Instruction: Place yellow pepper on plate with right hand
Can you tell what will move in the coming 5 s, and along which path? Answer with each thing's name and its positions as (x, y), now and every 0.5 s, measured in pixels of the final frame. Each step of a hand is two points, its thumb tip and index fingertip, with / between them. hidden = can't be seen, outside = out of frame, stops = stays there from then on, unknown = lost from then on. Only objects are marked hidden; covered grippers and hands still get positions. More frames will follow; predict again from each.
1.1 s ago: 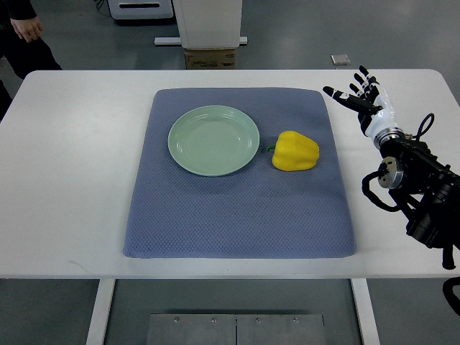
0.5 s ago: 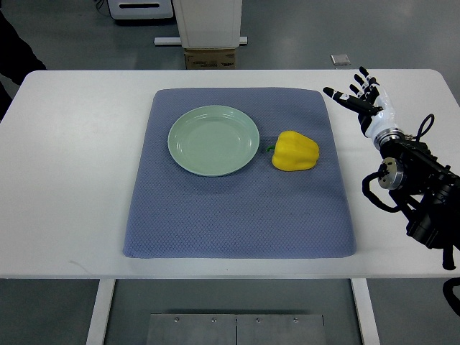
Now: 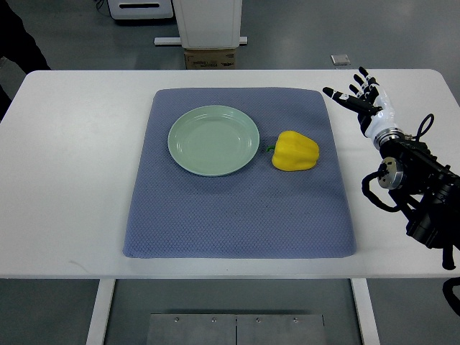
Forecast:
black and white robot hand: (323, 89)/(359, 68) (325, 89)/(361, 67) (329, 87)/(366, 66) (329, 85)/(363, 58) (318, 95)/(341, 50) (302, 123)/(309, 61) (296, 146)/(290, 84) (290, 169)/(272, 107) (290, 173)/(272, 113) (291, 171)/(274, 121) (288, 171)/(273, 134)

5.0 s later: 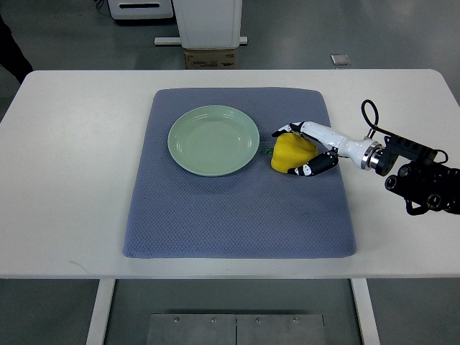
yellow bell pepper: (293, 154) (289, 141) (255, 115) (220, 122) (224, 131) (226, 142) (226, 146) stops
black and white robot hand: (288, 172)/(272, 135) (281, 158)/(269, 123) (248, 134)/(235, 94) (213, 141)/(199, 102) (217, 149)/(204, 110) (218, 160)/(206, 122) (221, 164)/(208, 113) (221, 157)/(212, 91) (237, 129)/(243, 70) (274, 97)/(299, 56) (300, 74)/(339, 46)

